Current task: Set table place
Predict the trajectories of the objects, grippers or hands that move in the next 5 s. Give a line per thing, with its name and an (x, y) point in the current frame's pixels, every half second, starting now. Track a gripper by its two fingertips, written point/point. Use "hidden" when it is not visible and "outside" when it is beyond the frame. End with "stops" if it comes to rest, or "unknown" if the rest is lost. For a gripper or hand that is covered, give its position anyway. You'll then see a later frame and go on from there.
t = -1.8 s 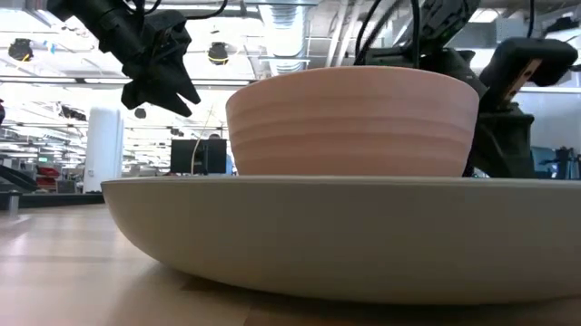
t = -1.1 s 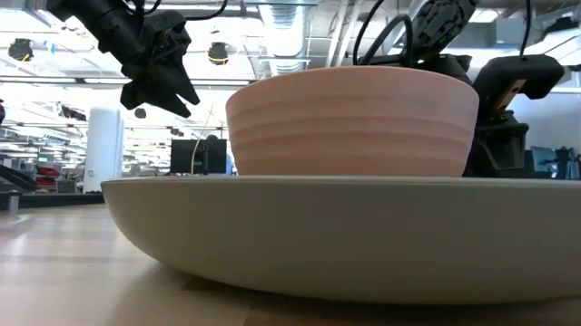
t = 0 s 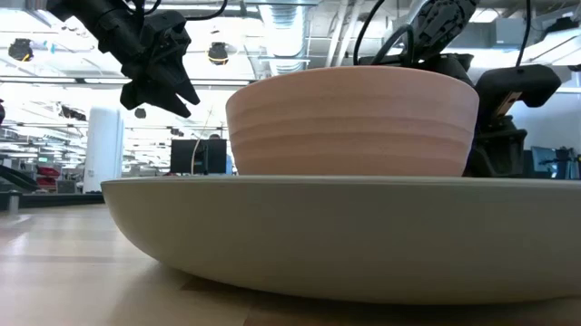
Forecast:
robot's left gripper: (191, 115)/(198, 104) (191, 115)/(198, 104) (195, 112)/(203, 101) (179, 124)/(182, 119) (173, 131)/(170, 134) (163, 179)/(155, 186) (171, 191)/(158, 197) (164, 208)/(149, 214) (157, 210)/(154, 211) (158, 209)/(158, 209) (250, 140)/(250, 140)
robot's right gripper: (518, 230)/(512, 233) (518, 224)/(509, 230) (391, 89)/(388, 98) (371, 67)/(371, 74) (364, 102)/(365, 108) (368, 93)/(369, 100) (377, 82)/(377, 90) (385, 92)/(384, 100) (384, 92)/(384, 100) (388, 94)/(388, 101) (417, 31)/(415, 42)

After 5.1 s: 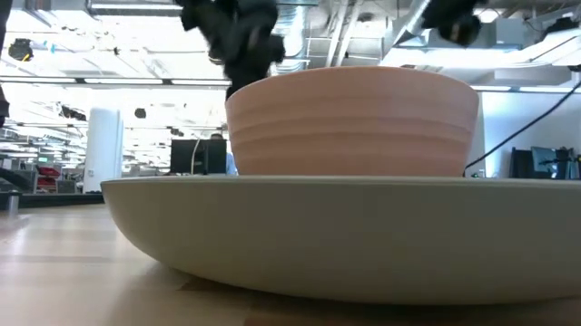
metal spoon: hidden (338, 42) (438, 42) (429, 65) (436, 80) (435, 87) (430, 99) (427, 127) hidden hidden hidden
robot's left gripper: (274, 112)/(274, 112) (366, 17)/(366, 17) (473, 15)/(473, 15) (457, 47)/(457, 47) (429, 106)/(429, 106) (419, 132)/(422, 129) (419, 132)/(424, 128) (417, 133)/(422, 129) (405, 126)/(410, 122) (325, 12)/(327, 9) outside
robot's right gripper: (429, 25)/(428, 35) (465, 8)/(464, 18) (477, 19)/(476, 29) (485, 22)/(483, 31) (486, 21)/(485, 30) (486, 21)/(485, 30) (486, 21)/(485, 30) (487, 21)/(485, 30) (487, 21)/(486, 30) (489, 27)/(488, 36) outside

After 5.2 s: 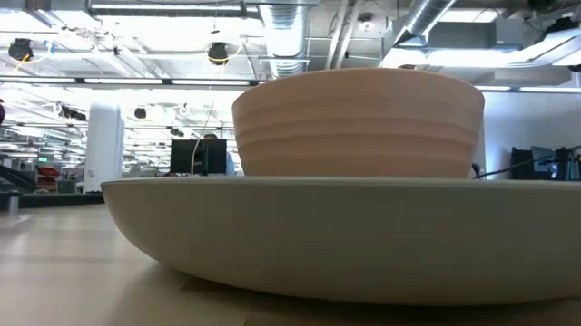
robot's left gripper: outside (177, 17)/(178, 14) (149, 51)/(149, 48) (155, 82)/(155, 80) (154, 95)/(154, 93) (150, 108)/(151, 106) (159, 99)/(159, 97) (158, 104)/(158, 102) stops
robot's right gripper: outside (505, 16)/(502, 26) (486, 28)/(482, 37) (464, 49)/(460, 56) (454, 73)/(450, 81) (454, 74)/(450, 81) (452, 94)/(449, 101) stops

